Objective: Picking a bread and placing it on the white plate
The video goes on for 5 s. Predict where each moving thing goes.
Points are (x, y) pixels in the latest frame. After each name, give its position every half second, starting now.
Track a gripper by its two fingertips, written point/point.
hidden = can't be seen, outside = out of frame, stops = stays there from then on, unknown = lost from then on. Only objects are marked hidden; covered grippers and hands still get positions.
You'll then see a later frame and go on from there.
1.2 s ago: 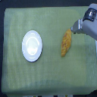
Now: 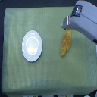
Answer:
golden bread roll: (66, 43) (66, 43) (66, 43) (66, 43) (66, 43) (66, 43) (66, 43) (67, 42) (67, 40) (66, 37) (60, 35)
robot gripper: (65, 29)/(76, 30) (63, 31)/(74, 32) (62, 32)/(72, 33) (63, 32)/(73, 33) (63, 34)/(73, 35) (63, 36)/(73, 37) (63, 38)/(72, 39) (64, 37)/(72, 38) (66, 35)/(70, 35) (65, 32)/(69, 33) (59, 30)/(64, 30)

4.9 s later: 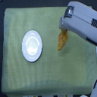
golden bread roll: (63, 36) (47, 35) (31, 42) (29, 43) (29, 44) (29, 42) (30, 41) stops
robot gripper: (62, 30)/(67, 31) (46, 28)/(51, 29) (30, 35)/(35, 36) (29, 36)/(33, 37) (28, 37)/(33, 38) (26, 37)/(34, 38) (25, 37)/(35, 38) (27, 32)/(38, 33) (30, 24)/(42, 25) (38, 18)/(50, 20) (51, 18)/(64, 19)

